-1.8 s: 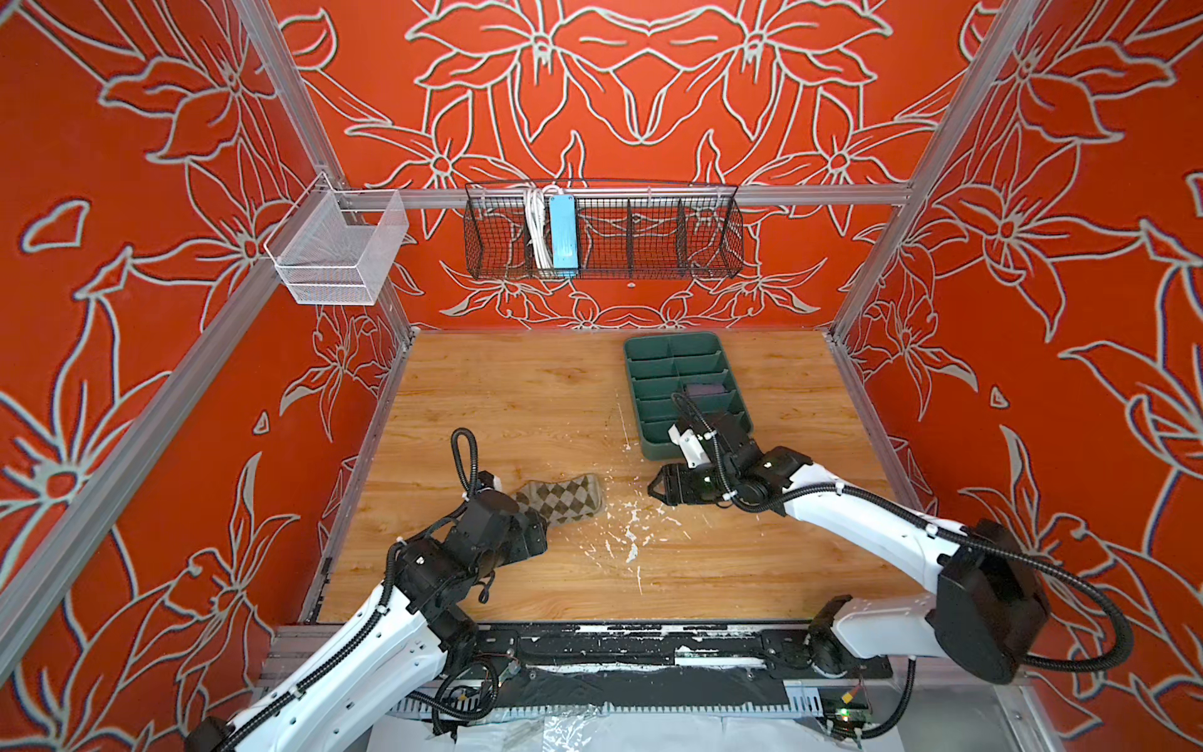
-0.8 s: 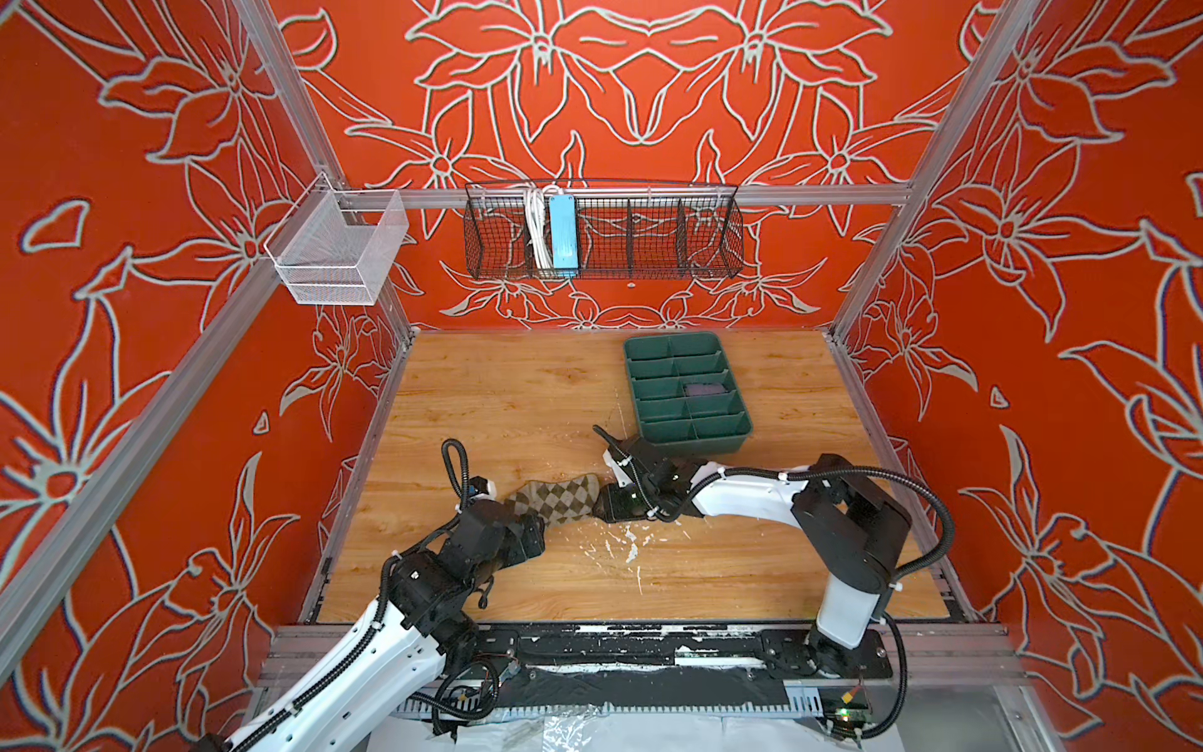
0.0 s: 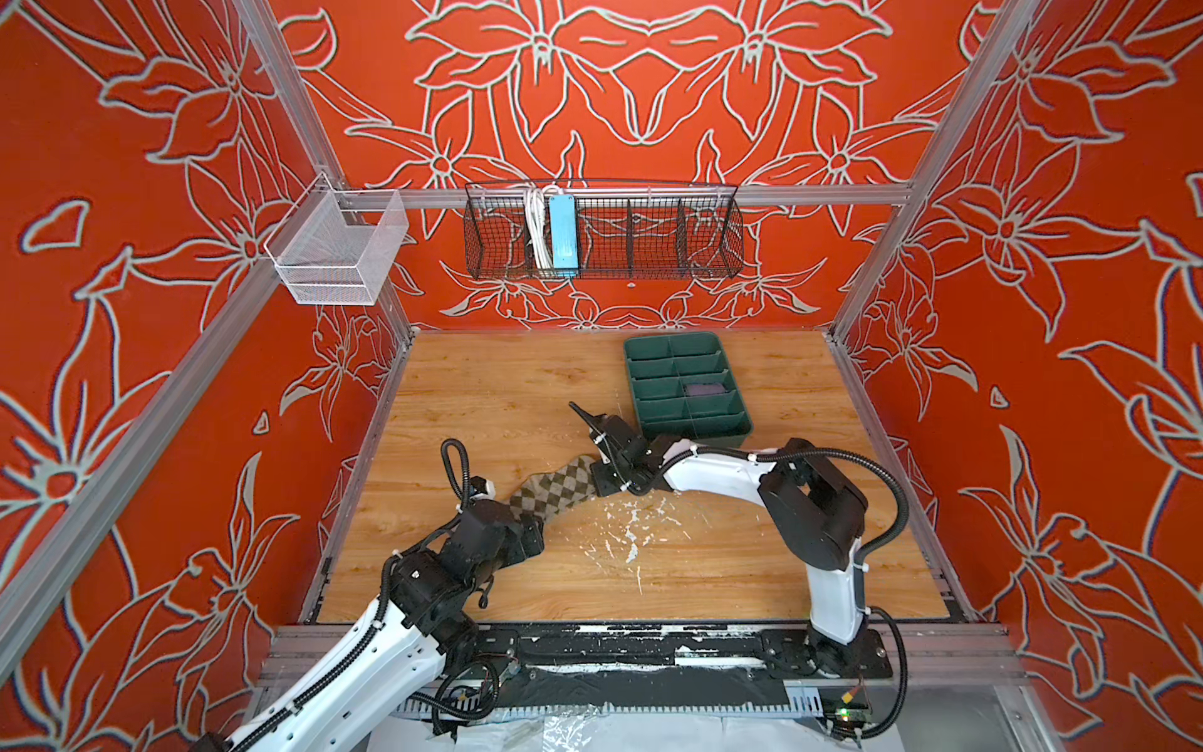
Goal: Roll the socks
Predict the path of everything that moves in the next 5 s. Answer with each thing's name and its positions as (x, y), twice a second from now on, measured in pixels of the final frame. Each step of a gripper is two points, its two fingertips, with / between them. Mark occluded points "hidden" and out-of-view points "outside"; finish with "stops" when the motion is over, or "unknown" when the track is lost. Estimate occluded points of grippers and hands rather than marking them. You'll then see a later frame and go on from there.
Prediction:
brown argyle socks: (554, 491) (570, 470) (573, 466) (577, 463) stops
green divided tray: (686, 391) (694, 374) stops
left gripper: (523, 515)/(534, 525) (524, 515)/(536, 525) (535, 511)/(547, 520) (546, 508)/(558, 515) (547, 505)/(558, 512) (550, 502)/(561, 510) (551, 502)/(562, 509) (551, 502)/(562, 509) (551, 501)/(562, 508) (549, 491)/(561, 500) (559, 489)/(571, 497)
right gripper: (592, 476)/(598, 487) (607, 434)/(615, 442) (606, 427)/(615, 435) (605, 420)/(615, 429) (604, 421)/(613, 430) (603, 424)/(613, 434) (605, 423)/(614, 433) (608, 423)/(618, 432) stops

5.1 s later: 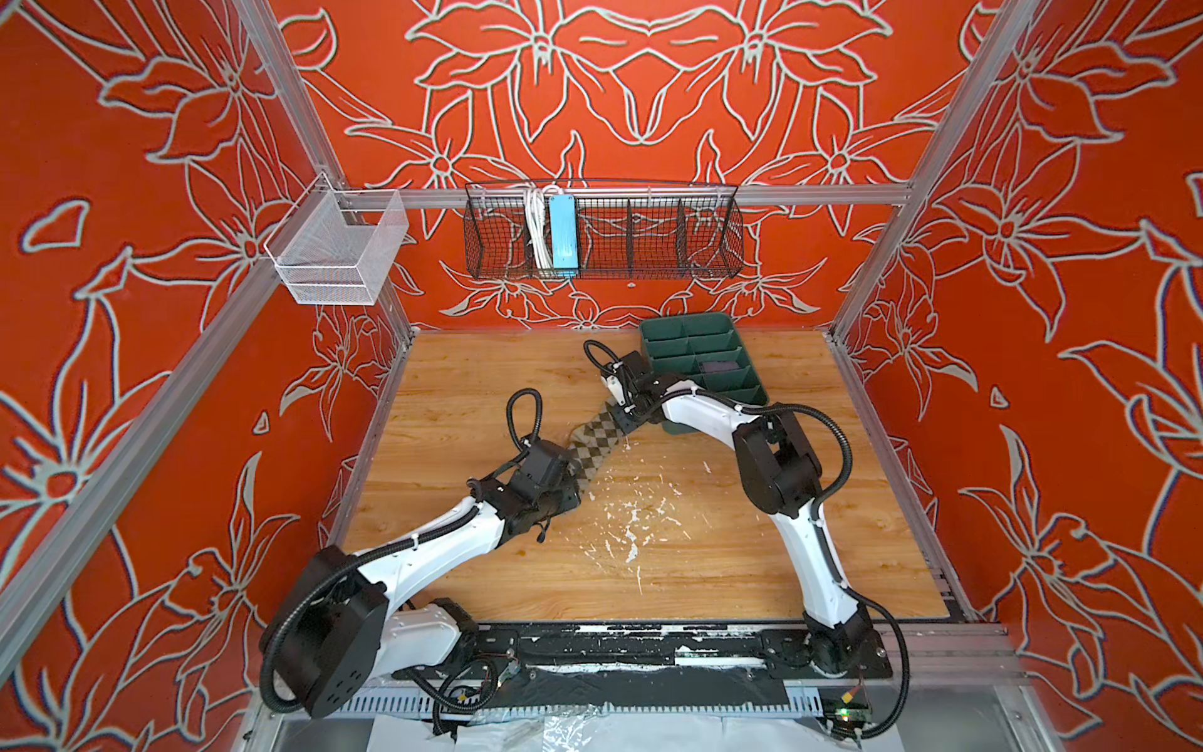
brown argyle socks: (583, 457) (583, 457) (592, 459) (590, 461) (588, 462) (588, 462) (588, 462) (588, 462) (593, 472) (598, 481) (598, 481)
left gripper: (562, 489)/(573, 496) (562, 493)/(573, 500) (583, 508)/(598, 517) (596, 511)/(611, 521) (570, 513)/(583, 525) (534, 493)/(556, 487) (500, 483)/(538, 541) (509, 485)/(543, 545) (529, 495)/(555, 553) (551, 506)/(568, 562) (596, 547)/(611, 567)
right gripper: (613, 417)/(622, 427) (613, 417)/(622, 427) (607, 410)/(618, 417) (607, 408)/(618, 415) (607, 399)/(618, 408) (600, 521)/(613, 532) (570, 545)/(581, 556) (564, 540)/(574, 551) (587, 537)/(596, 545) (611, 534)/(620, 540) (613, 532)/(624, 537)

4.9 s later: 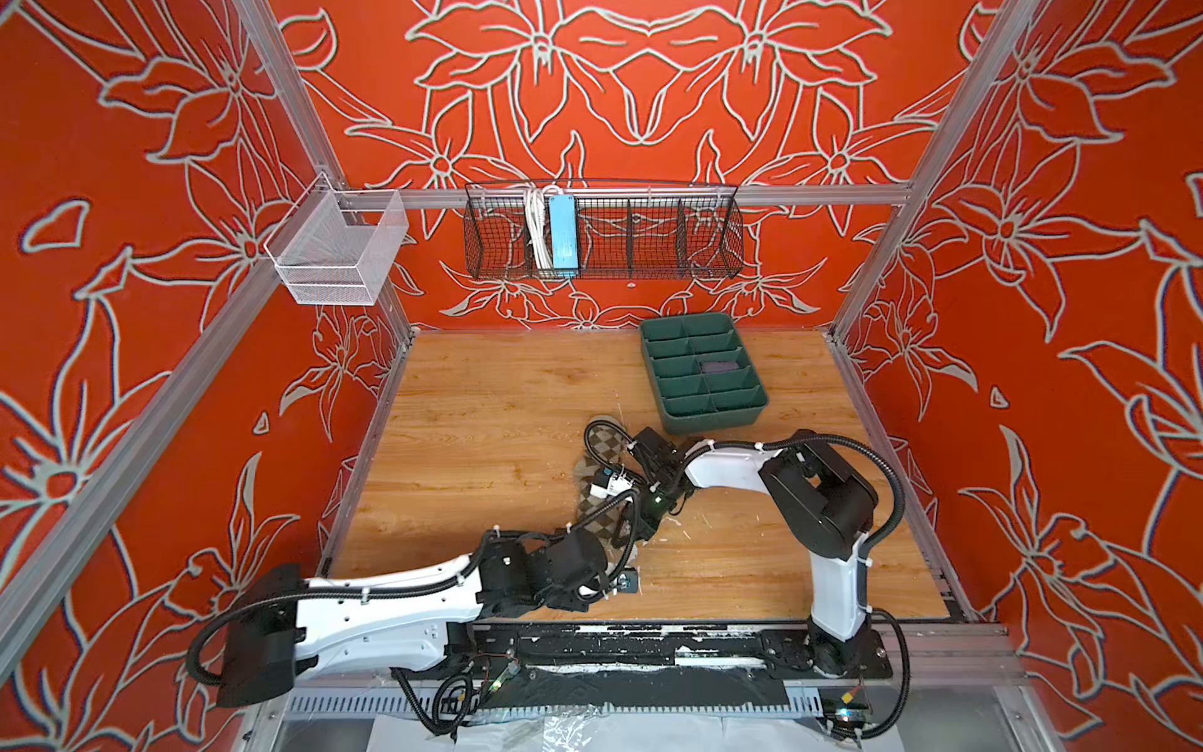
left gripper: (594, 549)/(609, 570) (607, 538)/(622, 547) (603, 526)/(618, 538) (598, 526)/(613, 533) (599, 531)/(612, 526) (598, 533)/(610, 522) (594, 530)/(607, 519) (591, 527)/(604, 517) (580, 510)/(595, 499) (533, 472)/(560, 501) (571, 523)/(590, 545)
right gripper: (613, 532)/(624, 538) (615, 530)/(626, 536) (622, 523)/(633, 530) (642, 518)/(653, 527) (658, 514)/(659, 530) (650, 518)/(649, 537) (618, 532)/(621, 549) (585, 545)/(594, 561) (586, 539)/(598, 552) (603, 538)/(619, 546) (612, 528)/(628, 536)

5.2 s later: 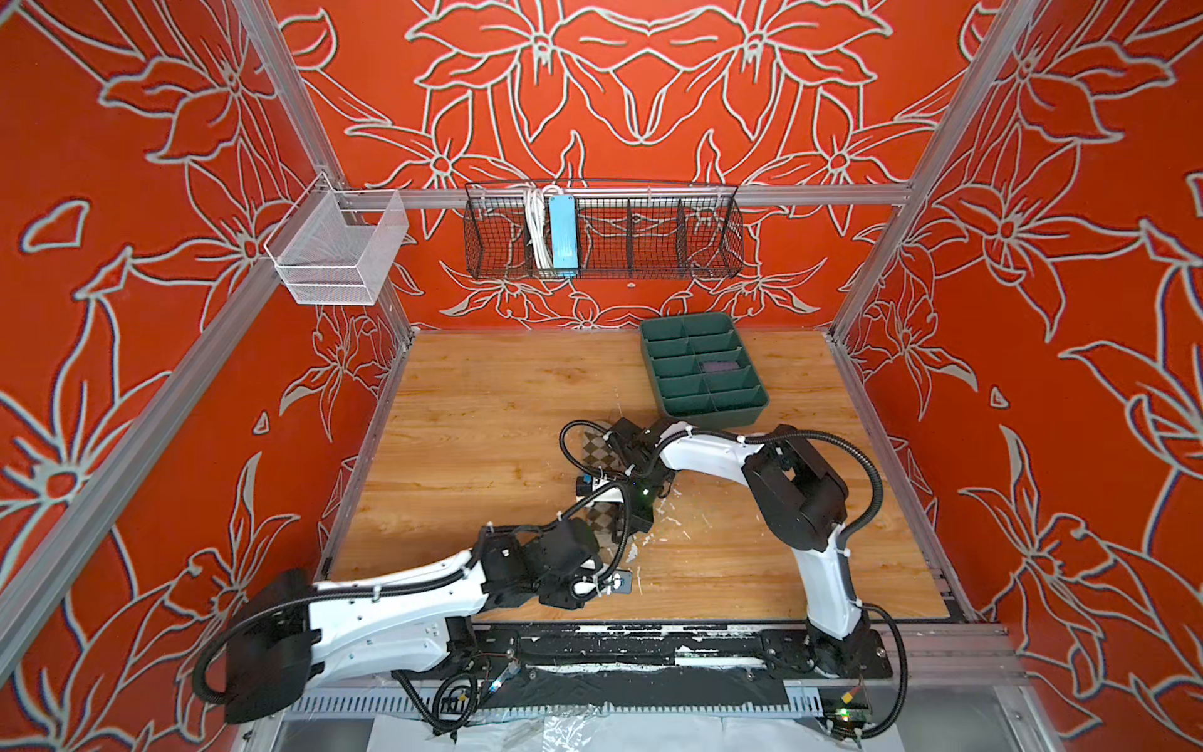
left gripper: (588, 545)/(603, 562) (605, 538)/(620, 547) (603, 538)/(618, 544) (601, 538)/(617, 541) (599, 550)/(614, 540) (594, 549)/(607, 538) (577, 536)/(592, 524) (520, 460)/(556, 503) (558, 513)/(576, 557) (603, 558)/(618, 574) (607, 554)/(622, 564)
right gripper: (615, 525)/(630, 532) (617, 521)/(632, 528) (657, 490)/(658, 505) (697, 459)/(684, 481) (653, 526)/(649, 555) (583, 583)/(590, 602) (587, 562)/(601, 577) (603, 557)/(621, 565) (610, 546)/(625, 553) (614, 531)/(629, 537) (623, 525)/(637, 533)

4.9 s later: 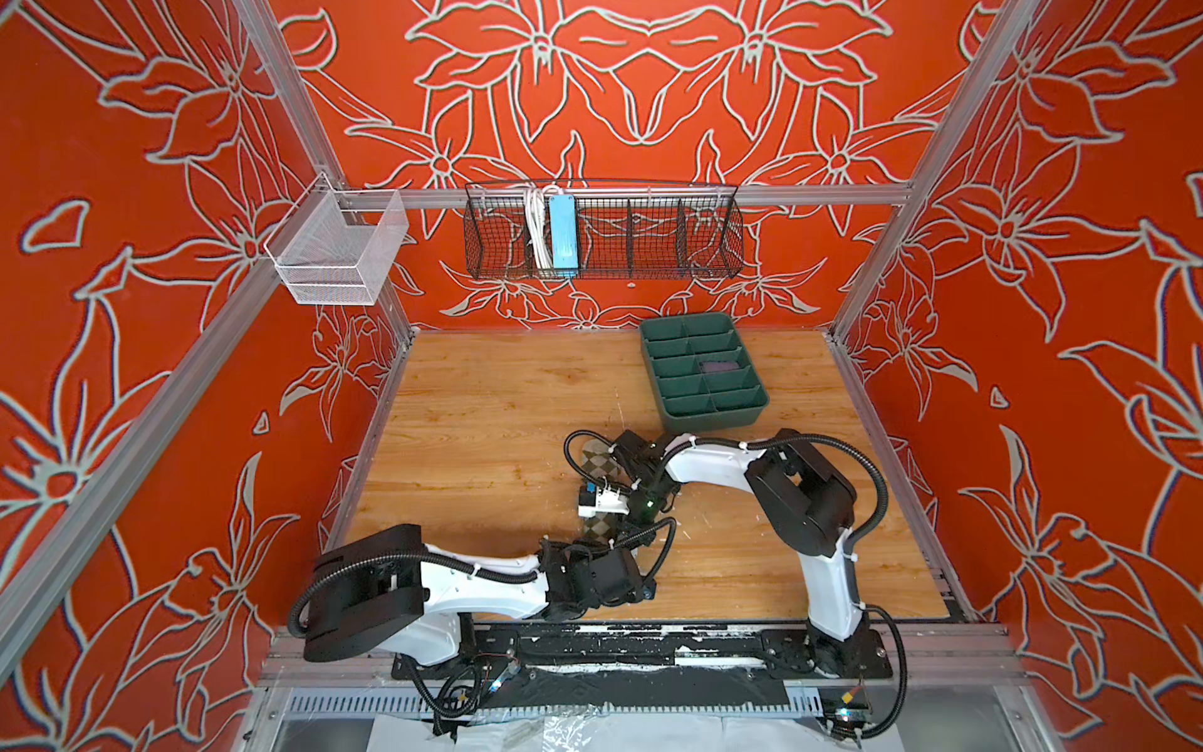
left gripper: (611, 556)/(626, 568) (597, 548)/(612, 552) (601, 551)/(616, 543) (596, 551)/(611, 540) (581, 537)/(599, 530) (527, 458)/(571, 500) (586, 537)/(604, 563) (611, 557)/(625, 572) (614, 556)/(629, 564) (600, 548)/(615, 550) (602, 553)/(617, 543)
right gripper: (617, 528)/(632, 536) (654, 506)/(660, 519) (690, 481)/(680, 510) (616, 547)/(620, 570) (586, 571)/(598, 586) (606, 561)/(624, 570) (616, 546)/(632, 552) (624, 539)/(639, 545) (652, 509)/(657, 519) (697, 460)/(682, 483) (653, 522)/(650, 549)

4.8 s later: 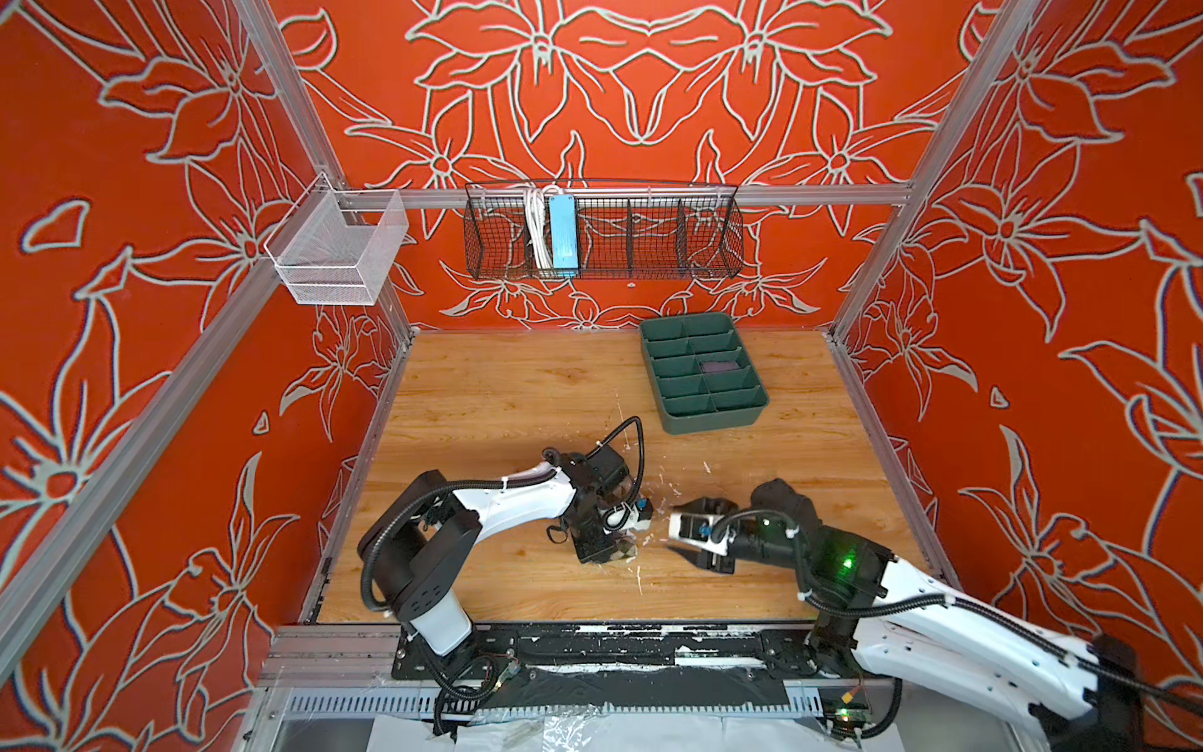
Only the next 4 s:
left gripper: (603, 555)/(618, 545) (599, 550)/(614, 540) (588, 538)/(605, 533) (551, 494)/(577, 522) (552, 501)/(573, 545) (595, 549)/(609, 573) (617, 556)/(632, 567) (614, 552)/(629, 558) (611, 551)/(626, 548)
right gripper: (671, 509)/(664, 541) (627, 540)/(630, 561) (594, 564)/(606, 576) (601, 563)/(617, 572) (610, 554)/(627, 561) (616, 540)/(631, 547) (622, 531)/(637, 539) (644, 511)/(658, 522) (686, 482)/(678, 508)

